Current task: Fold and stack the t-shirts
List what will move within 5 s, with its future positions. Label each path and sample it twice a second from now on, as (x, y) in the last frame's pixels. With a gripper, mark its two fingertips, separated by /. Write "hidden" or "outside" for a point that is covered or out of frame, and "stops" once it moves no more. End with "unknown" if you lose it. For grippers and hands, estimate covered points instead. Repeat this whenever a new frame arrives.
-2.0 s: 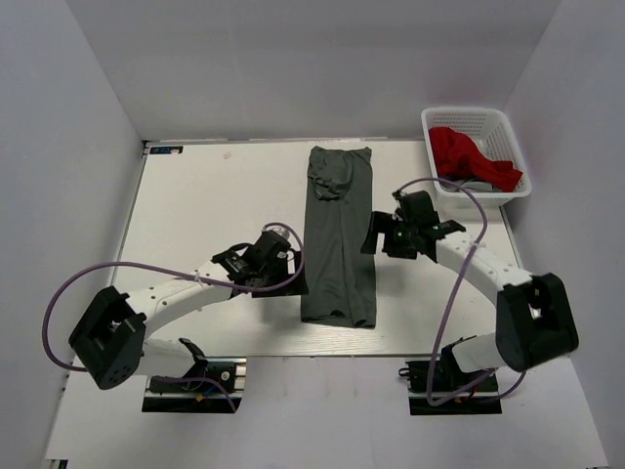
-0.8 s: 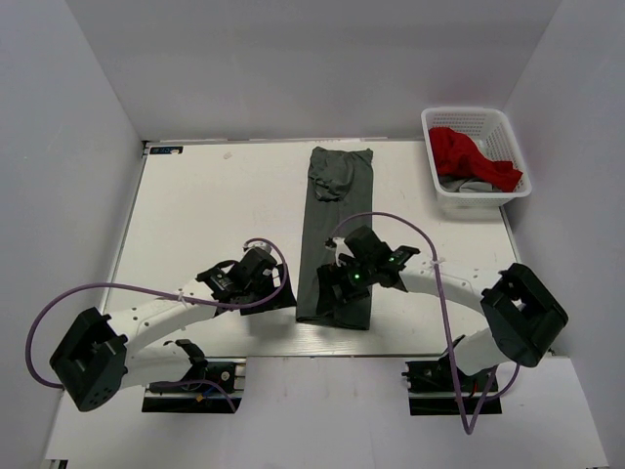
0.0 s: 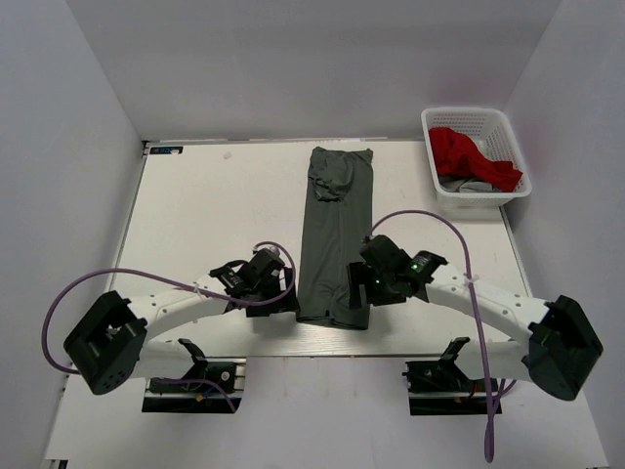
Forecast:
dark grey t-shirt: (337, 240) (337, 240) (337, 240) (337, 240) (338, 238) (339, 219) (339, 209) (339, 205) stops
robot's left gripper: (270, 313)/(299, 309) (299, 311)/(309, 310) (299, 315)/(310, 314) (299, 321)/(308, 321) (306, 317)/(306, 317) (323, 248)/(323, 248) (315, 211)/(315, 211) (318, 202)/(318, 202) (306, 193)/(328, 190) (281, 199)/(309, 194) (286, 262)/(313, 258)
robot's right gripper: (351, 305)/(379, 301) (352, 323)/(376, 323) (360, 325)/(360, 325) (358, 324)/(358, 324) (359, 319)/(359, 319) (361, 257)/(361, 257) (363, 212)/(363, 212) (363, 205)/(363, 205) (354, 196)/(367, 199) (352, 201)/(377, 204) (352, 246)/(376, 251)

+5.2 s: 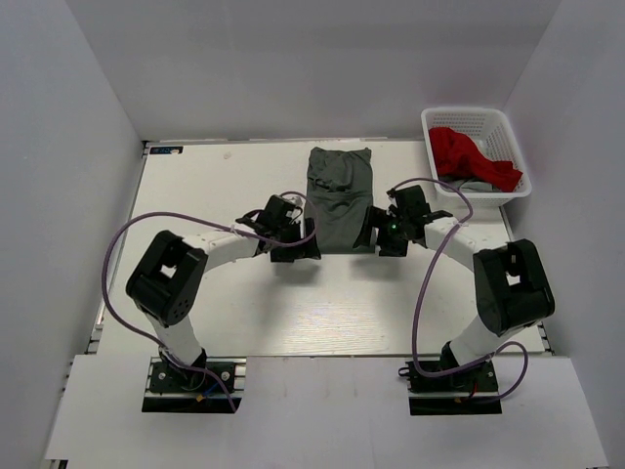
dark grey t-shirt: (340, 202) (340, 203) (341, 205) (340, 230) (342, 244) (340, 238) (337, 233) (336, 227) stops
robot's left gripper: (294, 259)/(319, 256) (309, 250)/(312, 249) (312, 252)/(312, 252) (316, 282)/(316, 282) (318, 258)/(318, 258) (306, 221)/(306, 221) (300, 209)/(300, 209) (302, 197)/(306, 195) (287, 178)/(314, 172) (309, 197)/(333, 192) (305, 200)/(329, 195)
robot's right gripper: (355, 246)/(379, 253) (358, 246)/(373, 252) (368, 251)/(368, 251) (379, 278)/(379, 278) (382, 251)/(382, 251) (376, 218)/(376, 218) (366, 203)/(366, 203) (363, 194)/(363, 194) (355, 184)/(378, 189) (339, 190)/(356, 194) (342, 193)/(354, 198)

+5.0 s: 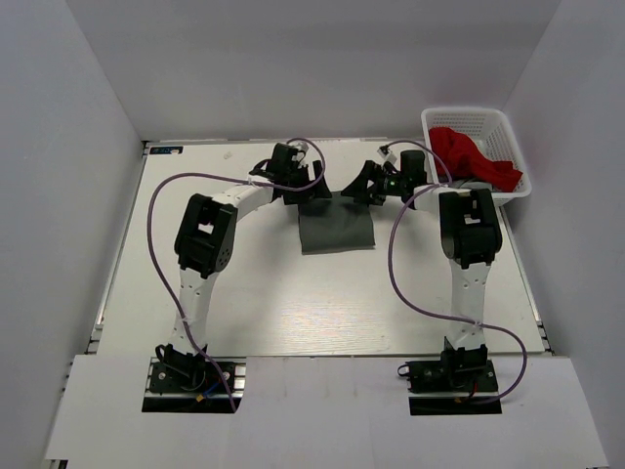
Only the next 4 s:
dark grey t-shirt: (336, 223) (335, 221) (334, 220) (317, 216) (266, 202) (211, 186) (191, 173) (183, 170) (183, 170)
robot's left gripper: (305, 200)/(329, 195) (291, 183)/(318, 179) (296, 224)/(316, 222) (303, 218)/(303, 218) (224, 202)/(224, 202) (172, 177)/(172, 177) (158, 162)/(158, 162) (137, 169)/(164, 166) (117, 132)/(147, 119)
robot's right gripper: (342, 193)/(354, 198) (350, 185)/(368, 187) (364, 209)/(384, 214) (373, 207)/(396, 211) (375, 213)/(398, 216) (374, 217)/(398, 220) (376, 217)/(400, 219) (377, 216)/(401, 218) (378, 210)/(402, 212)

